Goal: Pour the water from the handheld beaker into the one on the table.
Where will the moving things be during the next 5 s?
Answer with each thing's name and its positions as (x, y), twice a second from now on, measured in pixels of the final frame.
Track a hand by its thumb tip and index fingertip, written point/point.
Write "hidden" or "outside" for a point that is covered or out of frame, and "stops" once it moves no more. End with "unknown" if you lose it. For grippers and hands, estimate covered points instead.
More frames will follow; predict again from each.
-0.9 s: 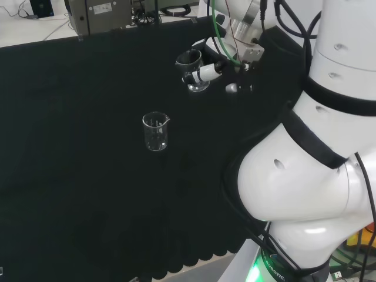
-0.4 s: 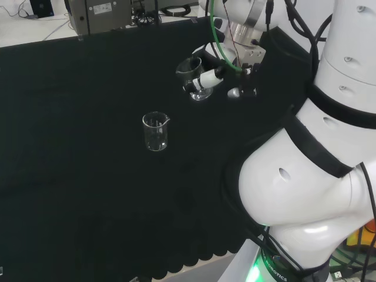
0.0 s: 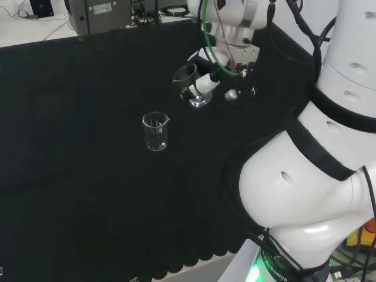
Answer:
clear glass beaker: (192, 86) (162, 98) (177, 104) (185, 107) (183, 106) (181, 106) (180, 105) (178, 104) stops
robot hand: (185, 95)/(191, 65) (157, 110)/(156, 78) (172, 115)/(170, 85) (181, 118)/(177, 89) (179, 117)/(175, 88) (177, 116)/(174, 88) (176, 116)/(173, 87) (174, 115)/(170, 87) (173, 114)/(168, 87) stops

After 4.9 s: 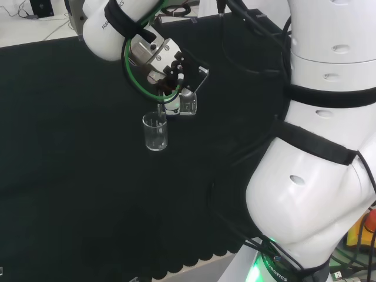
clear glass beaker: (177, 103) (177, 103) (177, 103) (175, 102) (174, 101) (173, 100) (173, 100) (173, 100) (173, 99) (173, 97) (173, 92)
robot hand: (173, 115)/(167, 88) (173, 115)/(167, 88) (173, 115)/(166, 88) (170, 114)/(164, 87) (169, 113)/(163, 86) (168, 113)/(162, 85) (168, 112)/(162, 85) (168, 112)/(163, 85) (168, 112)/(163, 84) (169, 110)/(164, 82) (169, 106)/(166, 75)

